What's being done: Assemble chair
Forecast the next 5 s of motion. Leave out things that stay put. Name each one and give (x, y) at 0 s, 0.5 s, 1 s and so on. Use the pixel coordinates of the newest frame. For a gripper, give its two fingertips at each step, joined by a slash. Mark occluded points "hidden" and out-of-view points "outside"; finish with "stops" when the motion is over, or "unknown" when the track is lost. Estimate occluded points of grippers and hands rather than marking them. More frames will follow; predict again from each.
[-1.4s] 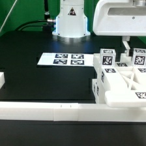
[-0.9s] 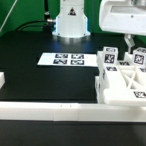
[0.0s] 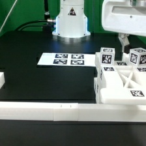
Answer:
white chair assembly: (126, 78) (126, 78) (126, 78) (127, 78) (128, 78) (126, 78) (125, 78) (123, 77) (122, 76) stops
white tagged cube nut: (138, 57) (138, 57) (138, 57) (140, 57) (141, 57) (140, 57) (138, 56) (137, 56) (136, 55) stops
gripper: (131, 53)/outside (127, 55)/outside (129, 56)/outside (126, 55)/outside (135, 57)/outside (133, 56)/outside (131, 55)/(144, 57) (129, 54)/(140, 56) (132, 54)/(142, 57) (125, 53)/outside (125, 56)/outside

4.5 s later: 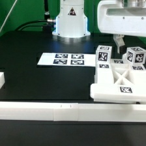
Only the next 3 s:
white chair assembly: (122, 76) (122, 76) (122, 76) (123, 76) (115, 76) (105, 74) (98, 71)
white tagged cube nut: (136, 55) (136, 55) (136, 55) (137, 55) (133, 56) (124, 55) (115, 54)
gripper: (125, 53)/outside (125, 56)/outside (124, 58)/outside (131, 57)/(144, 56) (127, 56)/(141, 57) (118, 55)/(129, 57) (110, 53)/(125, 57)

